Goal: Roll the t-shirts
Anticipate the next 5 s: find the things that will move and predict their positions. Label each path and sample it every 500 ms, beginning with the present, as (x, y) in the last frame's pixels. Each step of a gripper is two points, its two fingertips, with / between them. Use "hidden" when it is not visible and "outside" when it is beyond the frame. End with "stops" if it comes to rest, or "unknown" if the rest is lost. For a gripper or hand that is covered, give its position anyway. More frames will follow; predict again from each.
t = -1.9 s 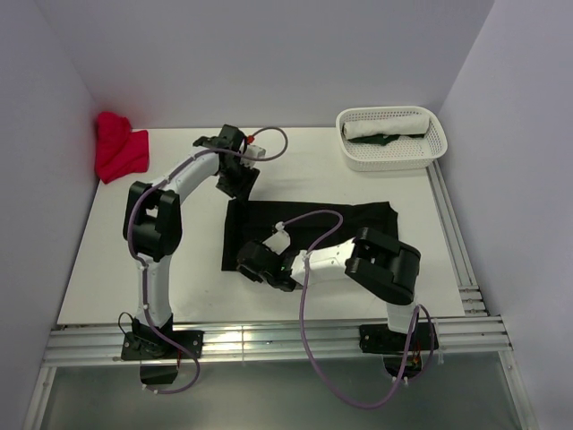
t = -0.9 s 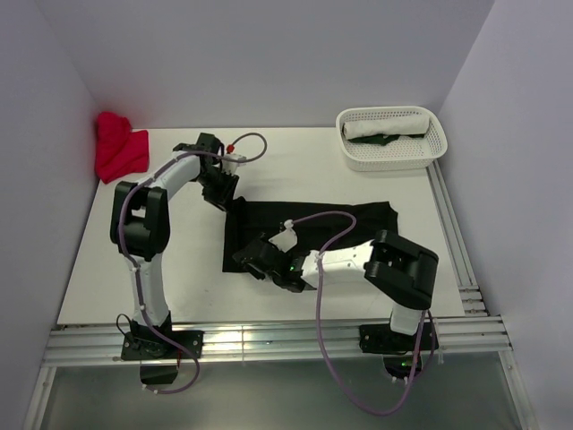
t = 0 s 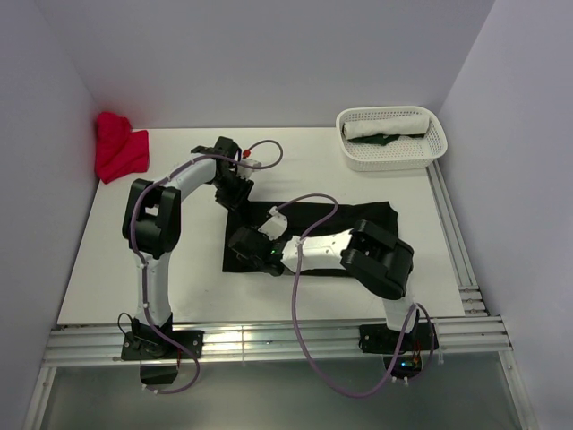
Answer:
robot's left gripper: (236, 212)/(243, 216) (236, 203)/(246, 208) (221, 194)/(233, 196) (225, 211)/(235, 208) (227, 217)/(236, 214) (233, 218)/(235, 218) (231, 216)/(231, 216) (221, 211)/(221, 211) (222, 202)/(228, 204) (222, 196)/(232, 200) (209, 210)/(223, 211)
robot's right gripper: (242, 251)/(245, 253) (243, 263)/(245, 263) (224, 241)/(235, 244) (221, 247)/(236, 249) (218, 252)/(233, 253) (225, 263)/(237, 264) (231, 262)/(232, 262) (224, 259)/(224, 259) (222, 257)/(222, 257) (226, 258)/(226, 258) (226, 258)/(226, 258)

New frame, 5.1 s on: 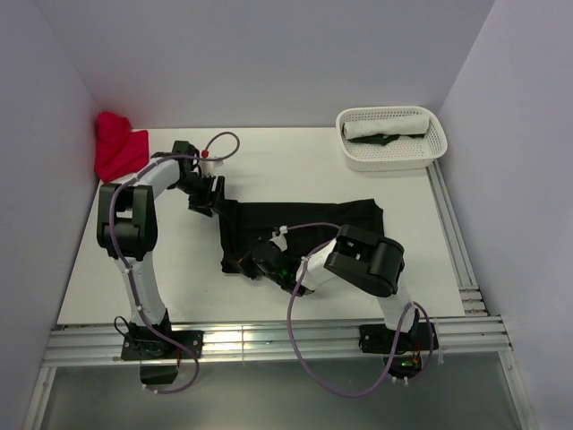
robot's left gripper: (213, 215)/(227, 215) (222, 215)/(222, 215) (225, 212)/(225, 212) (230, 214)/(230, 214) (231, 211)/(235, 214) (239, 200)/(249, 204) (208, 210)/(219, 210) (218, 229)/(227, 226) (227, 228)/(231, 226) (233, 228)/(233, 228) (226, 222)/(226, 222)
robot's right gripper: (227, 258)/(227, 258) (228, 258)/(228, 258) (231, 260)/(231, 260) (231, 261)/(231, 261) (230, 261)/(230, 261) (228, 262)/(228, 262) (228, 262)/(228, 262) (229, 263)/(229, 263) (229, 263)/(229, 263) (232, 260)/(236, 264) (231, 248)/(237, 251)

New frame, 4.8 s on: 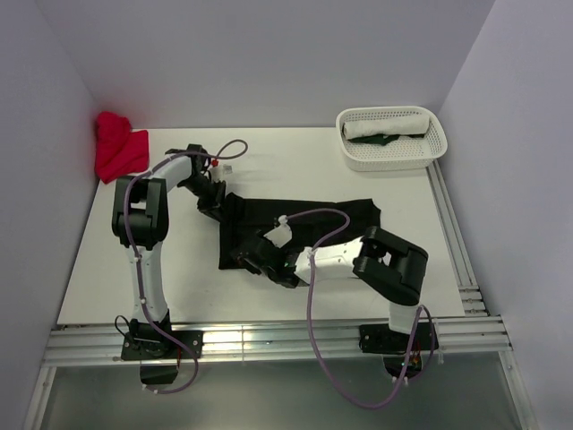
robot's left gripper: (227, 223)/(227, 223) (226, 222)/(226, 222) (226, 224)/(226, 224) (226, 226)/(226, 226) (227, 225)/(227, 225) (224, 223)/(230, 223) (224, 205)/(236, 204) (219, 224)/(229, 221) (233, 220)/(233, 220) stops
robot's right gripper: (233, 252)/(239, 256) (215, 233)/(223, 235) (220, 239)/(229, 240) (216, 246)/(227, 247) (223, 255)/(234, 255) (226, 255)/(226, 255) (225, 254)/(225, 254) (225, 255)/(225, 255) (227, 256)/(227, 257) (223, 255)/(235, 261) (219, 240)/(234, 243)

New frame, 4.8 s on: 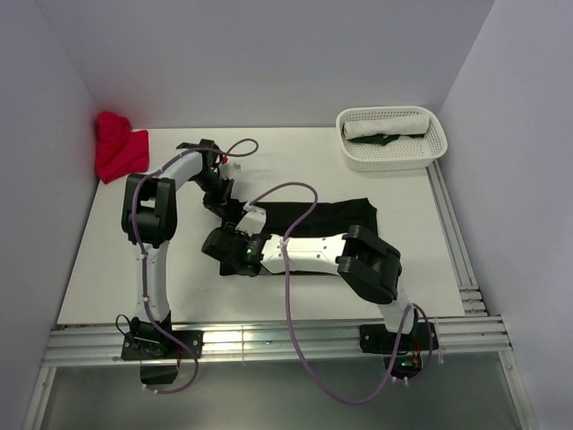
robot's left gripper: (230, 221)/(230, 221) (230, 221)/(230, 221) (231, 221)/(231, 221) (229, 202)/(242, 202) (219, 219)/(229, 216) (233, 224)/(236, 223) stops
robot's right gripper: (224, 247)/(239, 252) (220, 238)/(234, 240) (226, 241)/(233, 241) (231, 243)/(232, 243) (237, 244)/(237, 244) (233, 247)/(234, 247) (234, 243)/(242, 248) (237, 263)/(245, 266) (239, 270)/(248, 272) (213, 232)/(224, 233) (225, 233)/(235, 233)

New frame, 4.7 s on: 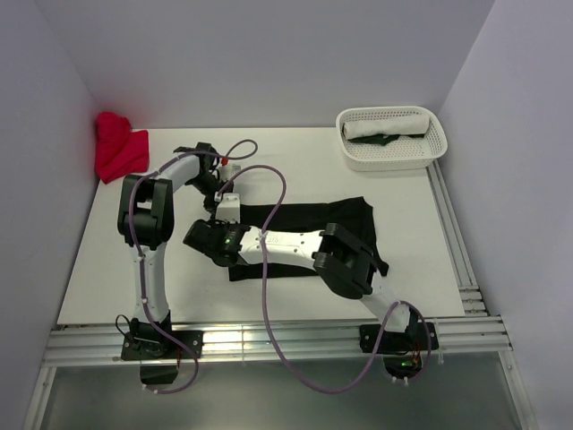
robot's left gripper: (232, 223)/(232, 223) (233, 223)/(233, 223) (232, 223)/(233, 223) (229, 205)/(242, 204) (219, 213)/(230, 209) (235, 225)/(237, 225) stops
robot's right gripper: (224, 236)/(234, 236) (224, 236)/(234, 235) (228, 242)/(238, 242) (233, 248)/(237, 249) (238, 246)/(239, 248) (233, 247)/(236, 250) (229, 239)/(240, 245) (232, 249)/(246, 253) (224, 242)/(237, 243) (233, 253)/(247, 254) (237, 260)/(245, 260)

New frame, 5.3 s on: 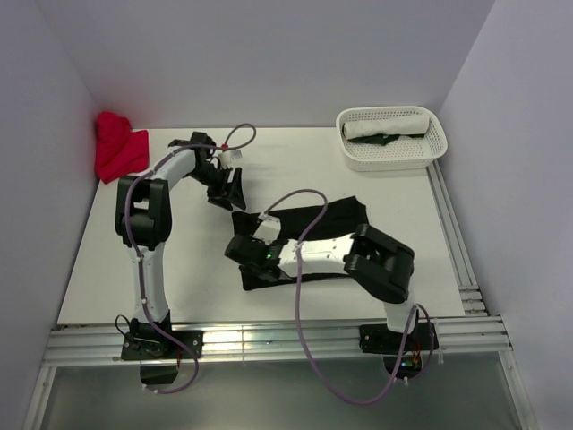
robot's left gripper: (233, 209)/(245, 208) (230, 218)/(239, 215) (242, 227)/(243, 227) (242, 228)/(242, 228) (240, 229)/(241, 229) (239, 229)/(240, 229) (236, 228)/(242, 228) (229, 210)/(240, 208) (236, 232)/(243, 228) (242, 230)/(243, 230) (241, 230)/(241, 229)
robot's right gripper: (247, 262)/(248, 262) (243, 256)/(244, 257) (240, 256)/(241, 258) (228, 241)/(240, 248) (229, 242)/(243, 244) (233, 247)/(246, 248) (239, 253)/(244, 254) (247, 250)/(249, 252) (239, 249)/(240, 251) (237, 243)/(245, 251) (240, 239)/(255, 245)

